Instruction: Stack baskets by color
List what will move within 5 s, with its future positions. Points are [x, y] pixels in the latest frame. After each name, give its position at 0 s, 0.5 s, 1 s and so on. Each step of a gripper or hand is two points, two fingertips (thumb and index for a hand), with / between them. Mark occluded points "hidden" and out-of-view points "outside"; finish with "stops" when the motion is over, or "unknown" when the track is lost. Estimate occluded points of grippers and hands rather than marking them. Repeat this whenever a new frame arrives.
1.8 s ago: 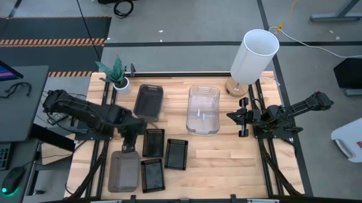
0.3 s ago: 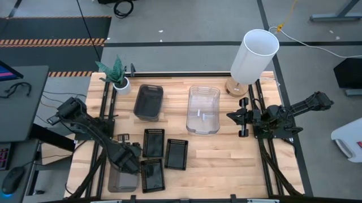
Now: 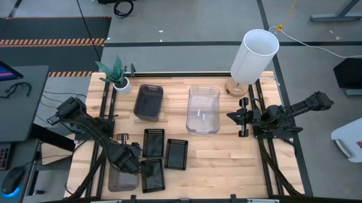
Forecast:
translucent gray basket: [123, 171] [120, 161] [129, 143] [135, 125] [141, 107] [145, 98] [144, 101] [145, 102] [150, 92] [151, 87] [152, 86]
stack of translucent gray baskets: [149, 103] [149, 103] [149, 103] [149, 103] [149, 103] [148, 103] [146, 105] [145, 105] [150, 95] [151, 89] [152, 89]
human hand: outside outside outside outside outside outside outside [135, 200]/[126, 195] [138, 198]/[134, 181] [137, 200]/[133, 182] outside
robot's left gripper: [126, 152]/[126, 152] [119, 142]/[119, 142] [128, 122]/[128, 122] [135, 87]/[135, 87] [142, 74]/[142, 74] [148, 81]/[148, 82] [148, 90]/[148, 90] [152, 87]/[151, 91] [154, 74]/[153, 81] [150, 65]/[150, 71] [157, 104]/[157, 108]

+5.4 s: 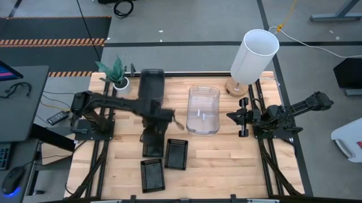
small black perforated basket: [154, 143] [154, 143] [154, 143] [153, 142] [152, 141] [148, 137] [146, 135] [146, 156] [149, 171] [151, 173] [153, 168]
small black perforated basket: [153, 175] [153, 175] [153, 175] [153, 175] [153, 175] [153, 175] [153, 175] [153, 175] [153, 175] [152, 173] [153, 168]
robot's left gripper: [153, 130]/[152, 134] [149, 129]/[148, 133] [152, 126]/[152, 132] [157, 128]/[156, 134] [157, 128]/[157, 132] [154, 124]/[154, 125] [149, 120]/[149, 121] [148, 139]/[148, 140] [151, 158]/[151, 159] [153, 160]/[153, 161] [156, 149]/[156, 154]

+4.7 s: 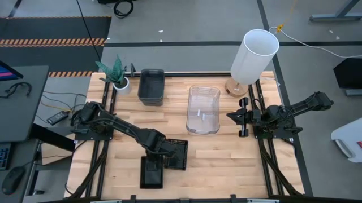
small black perforated basket: [152, 172] [153, 159] [154, 146] [154, 144] [154, 144] [154, 144] [153, 145] [151, 145] [151, 145] [151, 144] [152, 142]
small black perforated basket: [152, 172] [153, 159] [154, 146] [154, 144] [154, 144] [154, 144] [153, 145] [151, 145] [151, 145] [151, 144] [152, 142]
small black perforated basket: [176, 155] [176, 155] [176, 155] [176, 155] [176, 155] [176, 155] [174, 155] [166, 148] [155, 142] [151, 143] [152, 142]
robot's left gripper: [154, 156]/[154, 159] [158, 142]/[158, 149] [154, 125]/[153, 131] [170, 132]/[170, 137] [178, 137]/[178, 142] [177, 141]/[176, 145] [174, 142]/[174, 143] [167, 132]/[167, 132] [156, 129]/[156, 129] [150, 132]/[150, 133] [153, 126]/[153, 132]

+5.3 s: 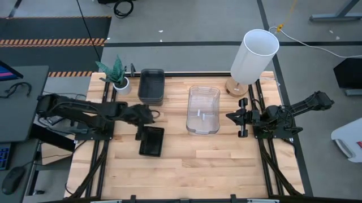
robot's left gripper: [155, 123]/[155, 130] [150, 112]/[151, 117] [142, 110]/[142, 114] [141, 112]/[141, 114] [141, 112]/[141, 114] [142, 118]/[141, 119] stops

